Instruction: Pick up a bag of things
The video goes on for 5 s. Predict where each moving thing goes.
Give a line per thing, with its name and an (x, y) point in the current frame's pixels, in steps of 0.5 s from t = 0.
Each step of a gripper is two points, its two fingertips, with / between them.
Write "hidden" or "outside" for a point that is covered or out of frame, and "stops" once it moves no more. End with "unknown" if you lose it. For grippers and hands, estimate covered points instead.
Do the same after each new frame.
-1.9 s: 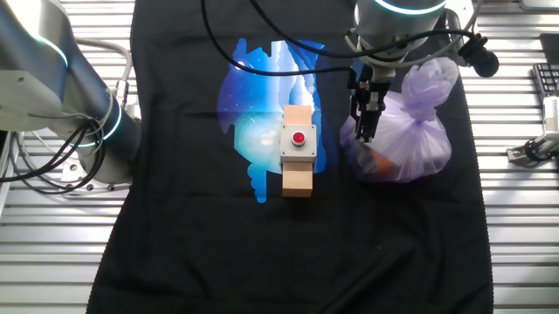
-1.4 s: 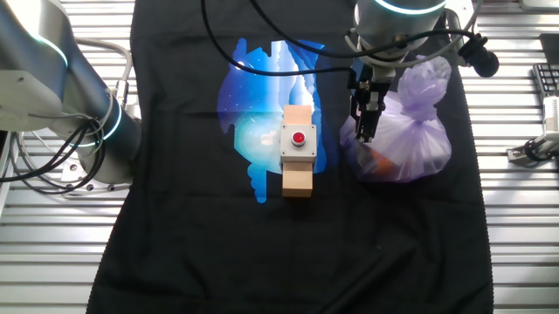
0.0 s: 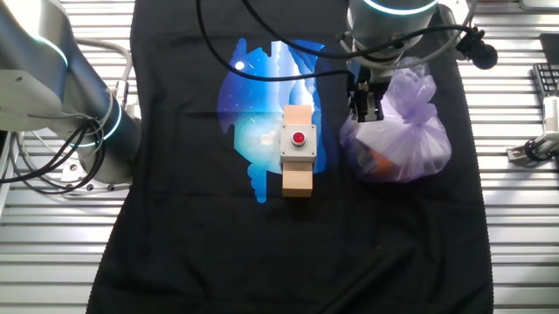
gripper: (357, 113)/(358, 119) (357, 116)/(357, 116) (356, 115)/(357, 117) (355, 105)/(361, 126) (363, 90)/(376, 130) (380, 96)/(395, 141) (394, 93)/(410, 138) (399, 102)/(417, 147) (404, 101)/(422, 146) stops

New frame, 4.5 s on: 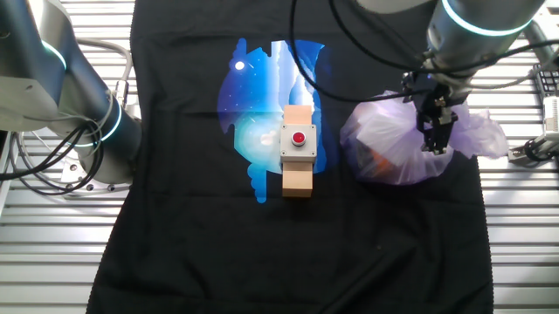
gripper: (407, 103)/(425, 147) (407, 103)/(424, 147) (403, 109)/(420, 152) (402, 115)/(415, 151) (403, 117)/(415, 151) (404, 123)/(412, 147) (407, 134)/(408, 137) (407, 135)/(408, 135) (408, 134)/(408, 135) (409, 129)/(409, 130) (410, 126)/(410, 127)

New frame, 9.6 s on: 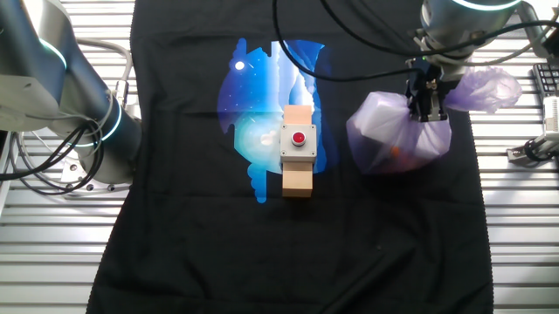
purple plastic bag of items: (411, 126) (411, 126) (411, 125) (409, 124) (409, 123) (409, 122) (410, 121) (411, 118) (411, 115) (411, 112) (412, 109)
gripper: (411, 117)/(411, 117) (412, 116)/(412, 117) (412, 116)/(412, 116) (411, 114)/(411, 115) (412, 114)/(412, 115) (411, 110)/(411, 111) (411, 107)/(411, 107) (412, 103)/(412, 104) (411, 99)/(411, 100) (411, 95)/(411, 95) (411, 91)/(411, 91)

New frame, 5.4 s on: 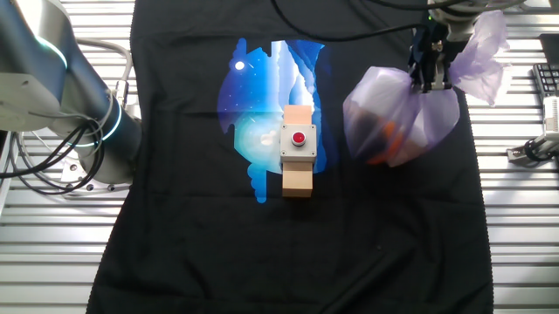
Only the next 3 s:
purple plastic bag of items: (412, 107) (413, 104) (414, 100) (413, 97) (411, 93) stops
gripper: (412, 90)/(412, 90) (414, 88)/(414, 89) (415, 82)/(416, 83) (413, 76)/(413, 77) (412, 72)/(413, 73) stops

